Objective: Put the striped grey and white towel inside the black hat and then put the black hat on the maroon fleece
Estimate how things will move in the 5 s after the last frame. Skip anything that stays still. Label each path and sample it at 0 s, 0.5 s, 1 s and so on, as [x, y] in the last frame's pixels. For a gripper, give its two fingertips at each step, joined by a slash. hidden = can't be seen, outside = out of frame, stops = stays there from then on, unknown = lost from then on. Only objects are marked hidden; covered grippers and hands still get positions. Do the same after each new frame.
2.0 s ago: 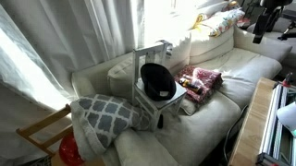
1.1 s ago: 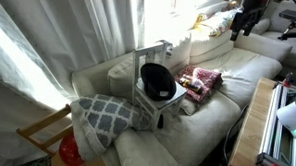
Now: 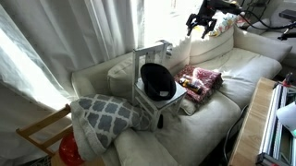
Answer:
gripper: [202, 38]/[189, 36] [200, 38]/[186, 35] [185, 43]/[174, 37] [180, 44]/[171, 37] [180, 46]/[171, 40] [177, 48]/[169, 42] [175, 46]/[167, 40] [173, 49]/[167, 43] [171, 52]/[165, 46] [167, 48]/[165, 46] [167, 39]/[166, 38]

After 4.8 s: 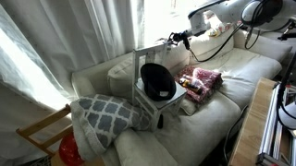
striped grey and white towel: [163, 45] [165, 39] [170, 36] [173, 40] [178, 38] [192, 28] [204, 22] [197, 30] [186, 48] [177, 61] [169, 66]
gripper: [166, 43]/[165, 43] [170, 32]/[170, 31] [174, 29]/[174, 28] [179, 28]/[178, 28] [180, 25]/[180, 24] [198, 8]/[198, 7] outside [205, 2]/[205, 1] [191, 27]/[192, 26] [177, 46]/[177, 45] [167, 51]/[167, 50]

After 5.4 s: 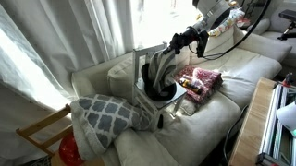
striped grey and white towel: [162, 71] [163, 77] [162, 79] [162, 79] [162, 78] [164, 78] [169, 78] [174, 79] stops
black hat: [159, 82] [159, 82] [159, 82] [159, 82] [160, 82] [161, 82] [164, 80] [168, 78] stops
gripper: [165, 55]/[165, 55] [165, 65]/[164, 65] [161, 69]/[161, 69] [160, 70]/[159, 69] [161, 66]/[156, 63] [165, 60]/[157, 57] [176, 58]/[167, 54] [184, 70]/[176, 64] [183, 73]/[175, 66] [180, 73]/[172, 65] [177, 76]/[169, 70]

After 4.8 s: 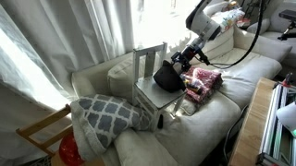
striped grey and white towel: [174, 79] [174, 79] [175, 80] [175, 79] [176, 75] [179, 69] [186, 59] [187, 59] [192, 59] [194, 64] [193, 70]
black hat: [169, 78] [169, 78] [170, 79] [171, 78] [172, 75] [175, 69] [183, 59] [184, 59] [190, 59] [192, 64] [191, 71]
gripper: [178, 75]/[171, 68] [176, 78]/[168, 73] [171, 81]/[167, 79] [168, 79]/[167, 79] [167, 74]/[166, 74] [170, 67]/[170, 68] [179, 58]/[178, 58] [180, 56]/[179, 57] [185, 58]/[185, 58] [187, 65]/[187, 65] [188, 73]/[187, 73]

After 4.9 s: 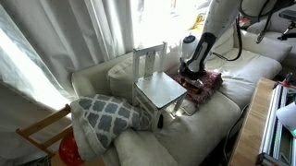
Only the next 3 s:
gripper: [188, 72]/[187, 72] [188, 76]/[187, 77] [191, 69]/[186, 75] [195, 65]/[189, 73] [200, 56]/[194, 64] [212, 41]/[205, 48] [219, 32]/[212, 37]

